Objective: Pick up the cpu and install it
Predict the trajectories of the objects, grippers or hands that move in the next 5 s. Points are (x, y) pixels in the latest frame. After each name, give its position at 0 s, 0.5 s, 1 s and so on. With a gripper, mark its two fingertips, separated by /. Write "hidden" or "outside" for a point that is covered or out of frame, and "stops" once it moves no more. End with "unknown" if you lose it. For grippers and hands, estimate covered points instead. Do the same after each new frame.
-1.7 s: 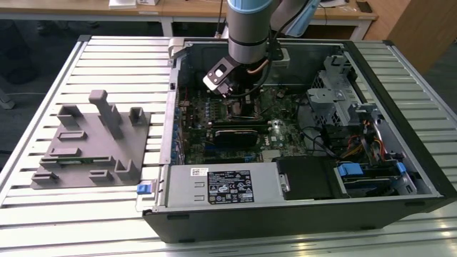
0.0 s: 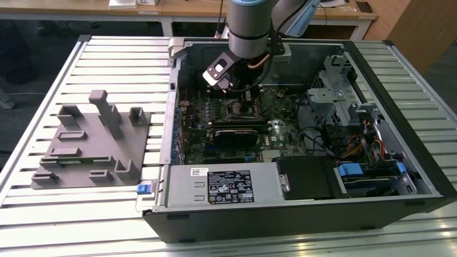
gripper: (245, 114)/(243, 104) (244, 110)/(244, 107) (244, 107)/(244, 107) (244, 106)/(244, 106) (244, 106)/(244, 106) (245, 105)/(245, 104) (245, 102)/(245, 102) (245, 99)/(245, 98) stops

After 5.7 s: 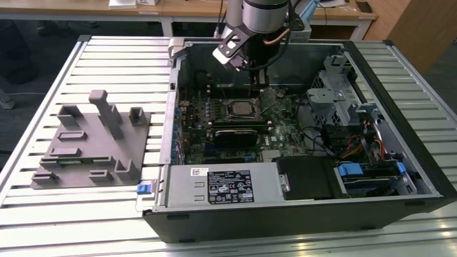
gripper: (254, 98)/(254, 97) (257, 96)/(257, 96) (262, 96)/(262, 96) (266, 96)/(266, 96) (269, 96)/(269, 95) (271, 95)/(271, 95) (274, 95)/(274, 94) (276, 94)/(276, 93) (278, 94)/(278, 93) stops

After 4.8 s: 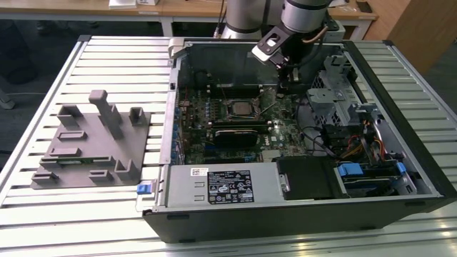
metal CPU socket retention plate: (267, 105) (267, 105) (267, 105) (267, 105) (266, 104) (265, 103) (264, 102) (260, 100) (257, 99) (254, 99) (251, 100)
gripper: (281, 94)/(281, 94) (281, 95)/(281, 94) (280, 96)/(280, 96) (280, 97)/(280, 96) (278, 97)/(278, 96) (276, 97)/(276, 96) (274, 97)/(274, 96) (272, 97)/(271, 97) (268, 97)/(268, 97) (265, 98)/(265, 97) (262, 98)/(262, 98)

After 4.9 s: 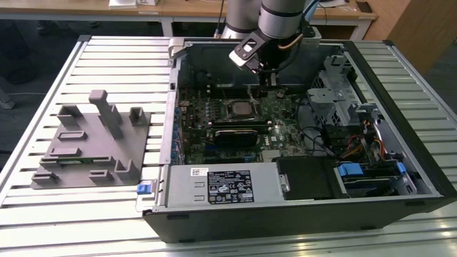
metal CPU socket retention plate: (252, 99) (249, 102) (246, 104) (245, 105) (245, 105) stops
gripper: (263, 98)/(262, 98) (259, 99)/(259, 98) (254, 100)/(254, 99) (252, 100)/(251, 100) (248, 101)/(248, 100) (243, 102)/(243, 101) (239, 103)/(239, 103) (237, 105)/(237, 104) (236, 106)/(236, 106) stops

